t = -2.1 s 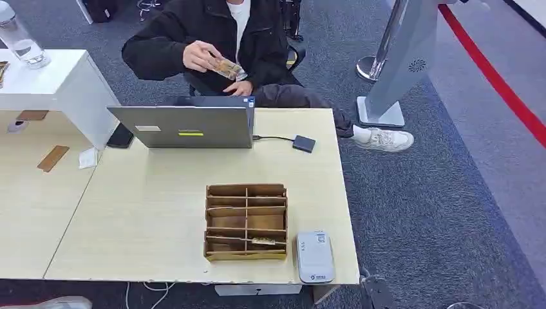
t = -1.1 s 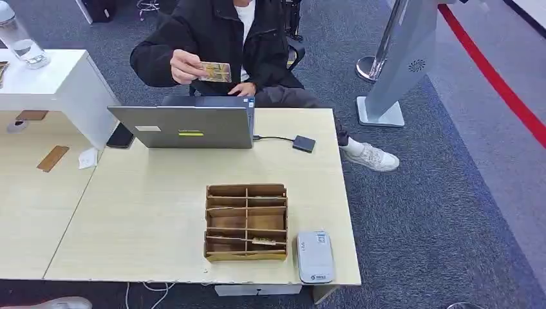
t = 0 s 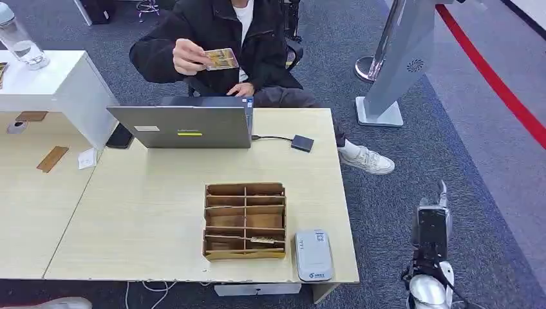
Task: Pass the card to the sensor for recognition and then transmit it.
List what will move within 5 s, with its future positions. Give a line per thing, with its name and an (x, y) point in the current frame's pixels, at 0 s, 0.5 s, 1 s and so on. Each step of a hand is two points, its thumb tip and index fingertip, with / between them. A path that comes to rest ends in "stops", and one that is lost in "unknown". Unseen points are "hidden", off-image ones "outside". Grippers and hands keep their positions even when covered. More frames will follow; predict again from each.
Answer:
yellow printed card: (221, 59) (256, 91) (292, 123) (279, 143) (267, 163) (267, 166) (268, 167) (268, 166) (271, 163) (276, 159) (279, 159)
robot hand: (423, 201)/(442, 181) (394, 195)/(414, 153) (364, 189)/(386, 124) (290, 188)/(320, 115) (277, 184)/(279, 121) (279, 181)/(267, 126) (280, 180)/(264, 129) (279, 179)/(263, 130) (278, 173)/(266, 138) (276, 166)/(270, 149) (276, 164)/(273, 155)
human hand on the left: (205, 54)/(210, 61) (240, 85)/(241, 92) (275, 117)/(273, 123) (263, 135)/(256, 145) (256, 154)/(249, 166) (259, 155)/(252, 166) (260, 155)/(253, 165) (260, 155)/(253, 165) (242, 112)/(230, 111) (220, 59)/(202, 43) (157, 81)/(143, 80)
human hand on the right: (228, 94)/(235, 96) outside outside outside (244, 90)/(247, 96) (243, 89)/(247, 96) (243, 89)/(247, 96) (242, 89)/(247, 96) (239, 90)/(243, 96) (236, 91)/(240, 96) (231, 91)/(235, 96)

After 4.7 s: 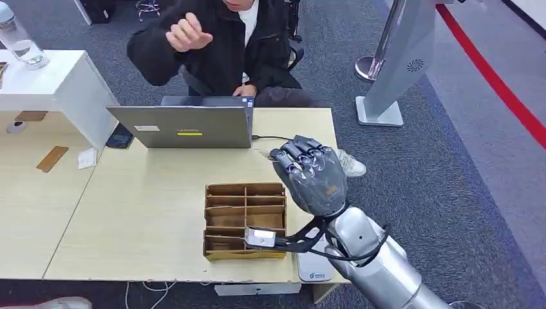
yellow printed card: (277, 158) (281, 160) (283, 171) (294, 184) (307, 199) (313, 215) (313, 225) (313, 231) (312, 235) stops
robot hand: (276, 163)/(272, 154) (276, 164)/(273, 156) (284, 173)/(282, 164) (298, 187)/(301, 175) (312, 201)/(320, 188) (318, 216)/(326, 204) (318, 225)/(326, 213) (318, 230)/(324, 218) (316, 234)/(322, 221) stops
human hand on the left: (211, 38)/(190, 15) (122, 109)/(111, 123) (125, 111)/(114, 124) (126, 111)/(115, 124) (126, 111)/(115, 124) (126, 111)/(116, 124) (125, 111)/(114, 125) (124, 112)/(112, 126) (125, 112)/(113, 124) (122, 116)/(111, 126) (116, 127)/(105, 131)

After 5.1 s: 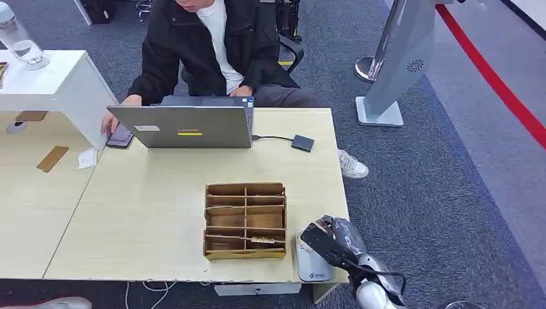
yellow printed card: (313, 236) (313, 236) (313, 228) (312, 219) (316, 200) (315, 195) (317, 180) (315, 158) (313, 154) (292, 146) (272, 119)
robot hand: (315, 234)/(321, 222) (315, 234)/(321, 222) (313, 227)/(320, 215) (312, 219)/(319, 208) (316, 201)/(324, 189) (316, 197)/(324, 184) (320, 182)/(327, 171) (319, 161)/(323, 151) (318, 157)/(320, 147) (294, 152)/(293, 141) (271, 158)/(271, 129)
human hand on the left: (114, 129)/(103, 131) (125, 108)/(113, 117) (125, 106)/(114, 113) (126, 105)/(115, 110) stops
human hand on the right: (230, 94)/(235, 97) (229, 93)/(235, 97) (235, 84)/(238, 89) (241, 74)/(241, 81) (274, 83)/(268, 99) (290, 117)/(289, 137) (293, 134)/(295, 161) (286, 153)/(291, 167) (283, 150)/(296, 165) (270, 136)/(277, 152) (264, 108)/(267, 124)

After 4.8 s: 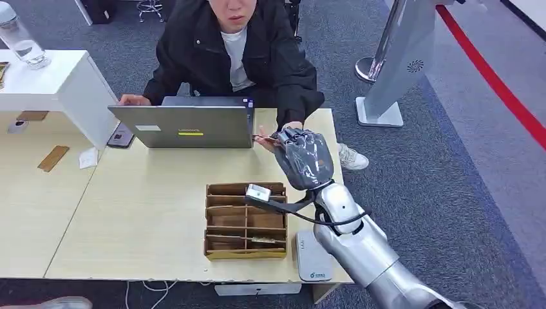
yellow printed card: (277, 140) (265, 88) (236, 53) (245, 70) (254, 86) (225, 58) hidden hidden hidden hidden hidden
robot hand: (276, 148)/(273, 137) (263, 173)/(269, 118) (248, 178)/(266, 119) (257, 188)/(277, 126) (265, 198)/(288, 133) (270, 195)/(293, 131) (264, 201)/(282, 139) (243, 224)/(254, 160) (250, 228)/(244, 173) (260, 216)/(246, 167) (264, 208)/(251, 164)
human hand on the right: (260, 128)/(261, 143) (270, 77)/(275, 96) (240, 41)/(241, 53) (244, 60)/(246, 71) (247, 79)/(250, 89) (224, 61)/(227, 67) (229, 91)/(234, 97) (229, 94)/(235, 98) (235, 87)/(239, 96) stops

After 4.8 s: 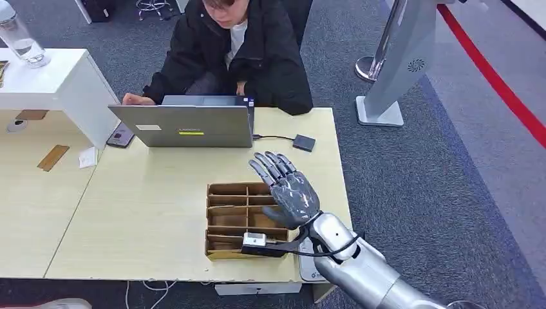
robot hand: (264, 209)/(250, 161) (265, 205)/(254, 168) (266, 201)/(257, 174) (267, 197)/(261, 180) (267, 197)/(263, 182) (266, 197)/(264, 183) (268, 197)/(264, 182) (268, 203)/(267, 185) (269, 207)/(266, 188) stops
human hand on the left: (132, 104)/(123, 106) (136, 100)/(128, 103) (140, 95)/(133, 100) (144, 90)/(137, 96) (159, 92)/(150, 94) (174, 94)/(163, 92) (177, 93)/(166, 94) stops

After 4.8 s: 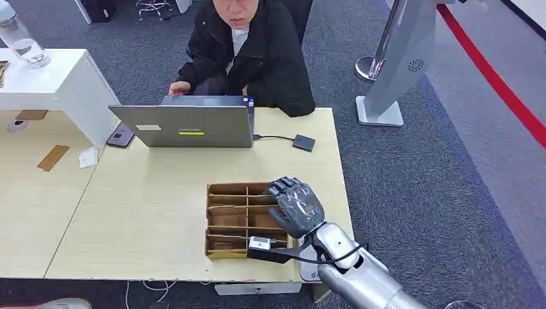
yellow printed card: (267, 198) (269, 195) (271, 192) (272, 190) (272, 184) (271, 170) (268, 158) (256, 144) (243, 128) (226, 104) (207, 74)
robot hand: (270, 209)/(265, 191) (269, 203)/(265, 188) (268, 197)/(265, 185) (267, 193)/(265, 184) (265, 186)/(264, 177) (265, 173)/(263, 164) (265, 164)/(264, 155) (254, 150)/(253, 140) (241, 134)/(239, 124) (232, 131)/(227, 107) (227, 137)/(217, 91)
human hand on the left: (180, 92)/(169, 95) (180, 92)/(169, 95) (180, 92)/(169, 95) (180, 92)/(169, 95) (179, 91)/(168, 93) (182, 76)/(173, 81) (194, 44)/(188, 58) (209, 65)/(205, 80) (226, 100)/(222, 112) (221, 97)/(221, 106) (203, 67)/(208, 74)

